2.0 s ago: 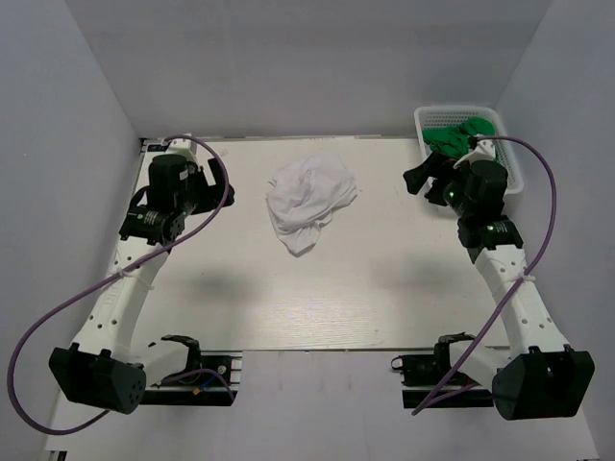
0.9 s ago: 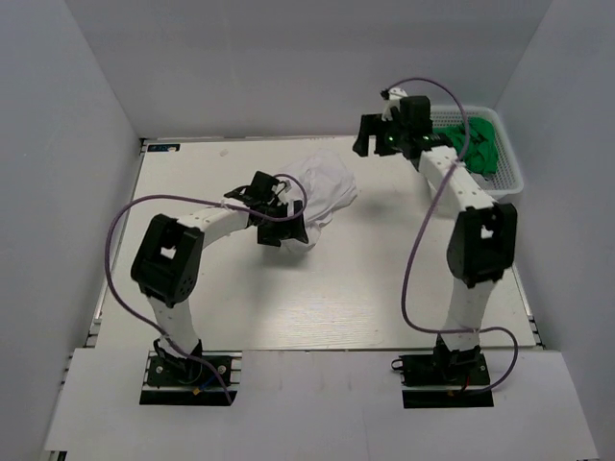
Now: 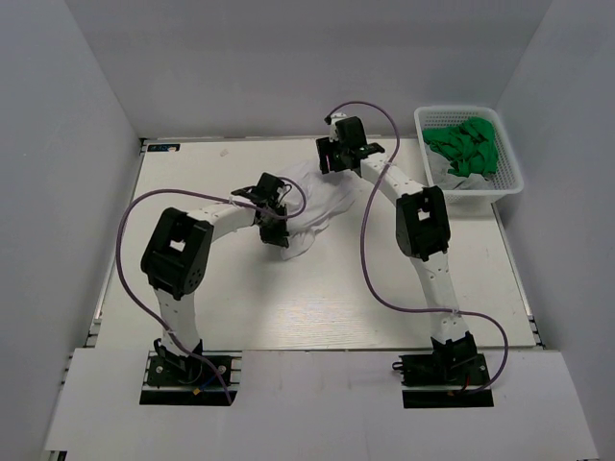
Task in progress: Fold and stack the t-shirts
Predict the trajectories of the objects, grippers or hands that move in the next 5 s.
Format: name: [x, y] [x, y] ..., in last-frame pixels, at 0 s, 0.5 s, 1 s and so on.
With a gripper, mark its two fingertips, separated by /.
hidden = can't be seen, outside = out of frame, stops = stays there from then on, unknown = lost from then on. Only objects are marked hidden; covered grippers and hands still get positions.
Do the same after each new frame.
white t-shirt: [310, 201] [307, 205] [306, 199] [327, 147] [334, 185] [334, 194] [338, 229] [330, 246] [330, 246] [330, 244] [321, 214]
robot's left gripper: [287, 245]/[287, 245] [280, 250]/[280, 250] [263, 218]/[263, 218] [215, 162]/[215, 162] [159, 150]/[159, 150] [150, 156]/[150, 156] [212, 150]/[212, 150] [209, 217]/[238, 205] [238, 200]/[266, 191] [252, 225]/[279, 217] [243, 224]/[272, 214]
robot's right gripper: [321, 167]/[339, 163] [325, 172]/[336, 169] [343, 148]/[343, 148] [409, 87]/[409, 87] [450, 113]/[450, 113] [451, 142]/[451, 142] [401, 133]/[401, 133] [356, 182]/[382, 180] [358, 234]/[384, 234] [354, 252]/[379, 256] [352, 198]/[376, 201]

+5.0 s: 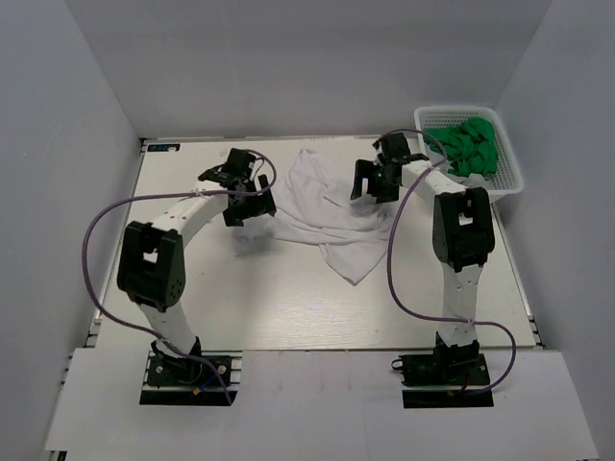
white t-shirt: [321, 213] [321, 213] [321, 213] [321, 213] [319, 211] [316, 210] [308, 202] [300, 185] [309, 199] [311, 232] [308, 267]
robot's left gripper: [243, 224]/[271, 214] [224, 251]/[253, 242] [238, 253]/[252, 248] [243, 246]/[243, 246] [235, 236]/[235, 236] [231, 230]/[231, 230] [214, 180]/[214, 180] [162, 131]/[162, 131] [105, 136]/[105, 136] [147, 116]/[147, 116] [218, 188]/[245, 178]
robot's right gripper: [352, 198]/[376, 201] [359, 210]/[386, 210] [348, 250]/[375, 247] [343, 265]/[370, 260] [338, 276]/[363, 268] [354, 271]/[354, 271] [404, 165]/[404, 165] [473, 106]/[473, 106] [558, 114]/[558, 114] [507, 91]/[507, 91] [374, 162]/[395, 157]

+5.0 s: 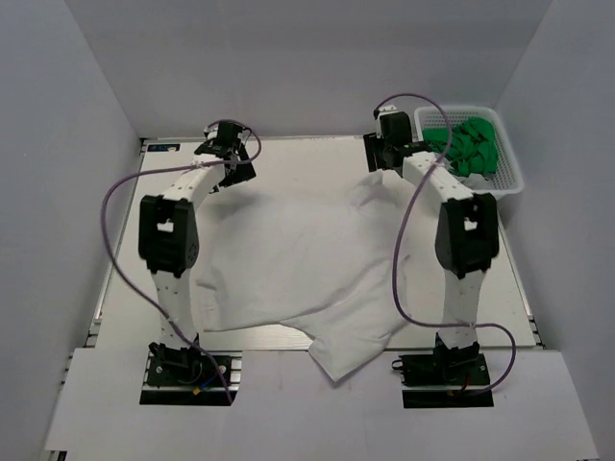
white t-shirt: [308, 267] [308, 267] [308, 267] [308, 267] [308, 267] [308, 267] [307, 264] [304, 254] [302, 253] [302, 252] [308, 243]
robot's left gripper: [218, 188]/[245, 178] [216, 193]/[243, 182] [216, 218]/[243, 208] [223, 229]/[244, 222] [218, 223]/[237, 216] [228, 219]/[228, 219] [228, 204]/[228, 204] [237, 172]/[237, 172] [227, 177]/[253, 170] [205, 232]/[233, 219] [224, 252]/[249, 238]
robot's right gripper: [374, 162]/[395, 157] [367, 164]/[395, 160] [367, 229]/[393, 229] [371, 233]/[398, 233] [371, 232]/[398, 232] [371, 232]/[398, 232] [370, 236]/[397, 236] [370, 239]/[397, 240] [369, 233]/[395, 233] [354, 272]/[379, 267] [360, 257]/[387, 258]

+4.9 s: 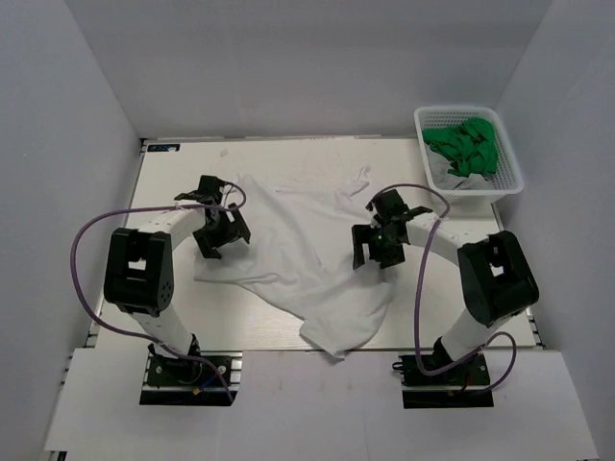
white t-shirt: [304, 251] [322, 216] [323, 215] [324, 215] [325, 214] [324, 213] [324, 213] [324, 224] [323, 240] stops
robot's left gripper: [221, 256]/[247, 242] [233, 224]/[258, 211] [209, 245]/[235, 230] [218, 243]/[223, 239] [226, 220]/[226, 220] [234, 191]/[254, 179] [216, 213]/[241, 199] [237, 220]/[258, 204] [230, 277]/[255, 260] [207, 246]/[233, 236] [228, 258]/[245, 253]
robot's right gripper: [356, 267]/[382, 266] [379, 223]/[405, 225] [363, 220]/[390, 214] [357, 237]/[384, 232] [358, 237]/[385, 233] [360, 241]/[387, 237] [356, 245]/[383, 240] [352, 269]/[377, 265] [367, 279]/[394, 278] [366, 267]/[392, 263] [366, 271]/[392, 267]

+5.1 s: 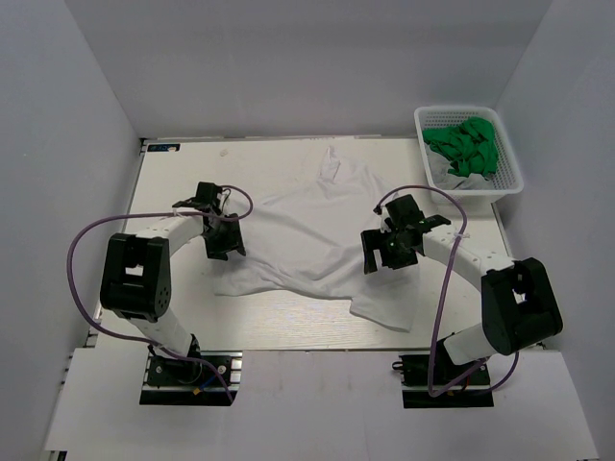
robot's left gripper: [228, 258]/[245, 253] [236, 253]/[248, 250] [232, 252]/[244, 250] [237, 254]/[245, 253] [235, 254]/[243, 253] [237, 254]/[248, 253] [243, 252]/[244, 252] [233, 252]/[233, 252] [225, 263]/[229, 262] [227, 271]/[227, 271] [227, 305]/[227, 305]
robot's right gripper: [366, 271]/[392, 267] [365, 271]/[392, 267] [366, 271]/[393, 267] [366, 271]/[393, 267] [366, 271]/[393, 267] [366, 270]/[393, 267] [367, 272]/[394, 268] [369, 272]/[396, 269] [371, 274]/[398, 271] [371, 272]/[399, 270] [381, 277]/[410, 281]

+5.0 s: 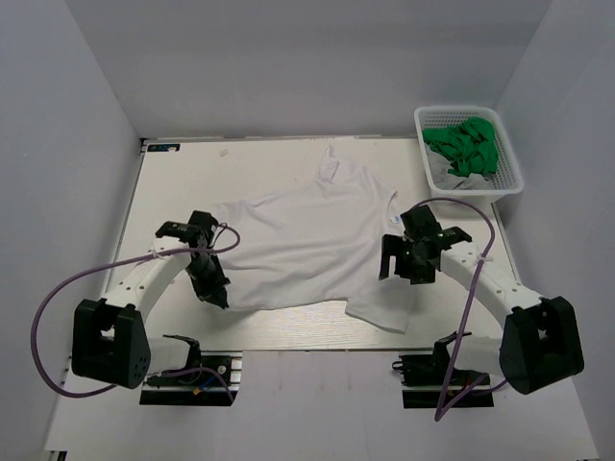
white t-shirt: [319, 247] [320, 245] [318, 201] [315, 200] [313, 202] [314, 202] [318, 261] [321, 278] [321, 278] [316, 245] [311, 218]
robot's left gripper: [227, 305]/[227, 305] [236, 281]/[236, 281] [246, 219]/[246, 219] [229, 250]/[229, 250] [227, 276]/[227, 276] [231, 250]/[231, 250] [220, 329]/[227, 324] [212, 265]/[239, 246] [217, 261]/[241, 246] [226, 222]/[250, 209] [227, 167]/[249, 154]
robot's right gripper: [381, 277]/[410, 281] [371, 268]/[399, 270] [359, 213]/[386, 216] [379, 246]/[408, 251] [389, 260]/[408, 264] [402, 243]/[402, 243] [420, 305]/[423, 306] [387, 242]/[417, 248] [334, 216]/[359, 214] [343, 200]/[367, 203] [351, 167]/[374, 170]

